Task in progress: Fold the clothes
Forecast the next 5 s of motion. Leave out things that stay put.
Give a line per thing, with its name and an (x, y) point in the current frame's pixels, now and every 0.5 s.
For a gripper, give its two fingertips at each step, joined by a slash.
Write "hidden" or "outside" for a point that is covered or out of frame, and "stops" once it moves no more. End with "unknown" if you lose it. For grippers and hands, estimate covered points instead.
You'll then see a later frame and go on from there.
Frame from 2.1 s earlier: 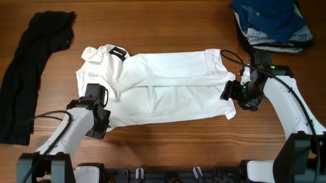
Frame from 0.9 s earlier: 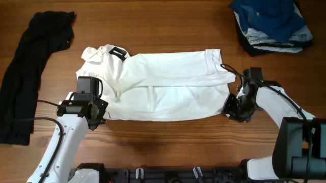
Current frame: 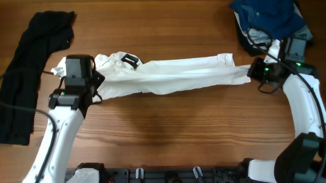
white t-shirt with black print: (148, 75) (152, 77) (157, 78) (158, 79) (158, 79) (156, 80) (158, 79) (128, 77) (158, 80) (162, 79) (160, 78)
robot's left gripper: (90, 77)/(90, 77) (91, 74)/(107, 57) (62, 67)/(82, 51) (62, 68)/(82, 52) (65, 71)/(85, 56) (100, 85)/(119, 78) (121, 80)/(123, 80) (95, 70)/(95, 69) (163, 73)/(163, 73) (186, 68)/(206, 80) (94, 28)/(116, 18)
robot's right gripper: (249, 71)/(249, 71) (224, 66)/(242, 72) (229, 76)/(244, 78) (249, 67)/(249, 67) (177, 70)/(179, 70) (193, 64)/(213, 62) (194, 63)/(214, 61) (193, 61)/(213, 58) (198, 59)/(218, 58) (217, 47)/(237, 52) (167, 58)/(183, 50)

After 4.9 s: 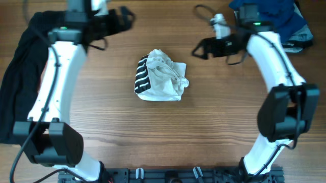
white t-shirt with black print: (160, 78) (160, 78) (161, 77) (166, 80) (167, 83) (168, 85) (176, 81) (211, 48) (247, 15) (265, 5) (270, 10)
robot's left gripper: (110, 24)/(132, 17) (84, 39)/(106, 28) (83, 41)/(105, 30) (82, 40)/(105, 29) stops
robot's right gripper: (191, 55)/(207, 52) (143, 63)/(160, 54) (198, 57)/(199, 57) (181, 76)/(199, 72) (177, 99)/(177, 99) (179, 104)/(193, 100) (175, 86)/(190, 83) (188, 59)/(188, 59) outside outside outside/(305, 9)

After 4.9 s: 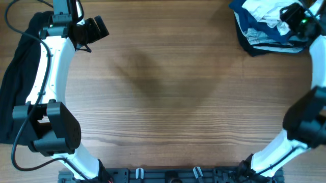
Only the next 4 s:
robot's left gripper: (82, 39)/(105, 28) (82, 36)/(105, 26) (82, 36)/(105, 26) (82, 36)/(105, 26) (83, 37)/(105, 26) (83, 37)/(105, 26) (65, 52)/(91, 43) (71, 97)/(95, 91) (75, 101)/(98, 94)
robot's right gripper: (282, 10)/(294, 21) (269, 3)/(289, 9) (267, 0)/(294, 6) (298, 33)/outside (241, 89)/(268, 92) (241, 91)/(268, 95) stops

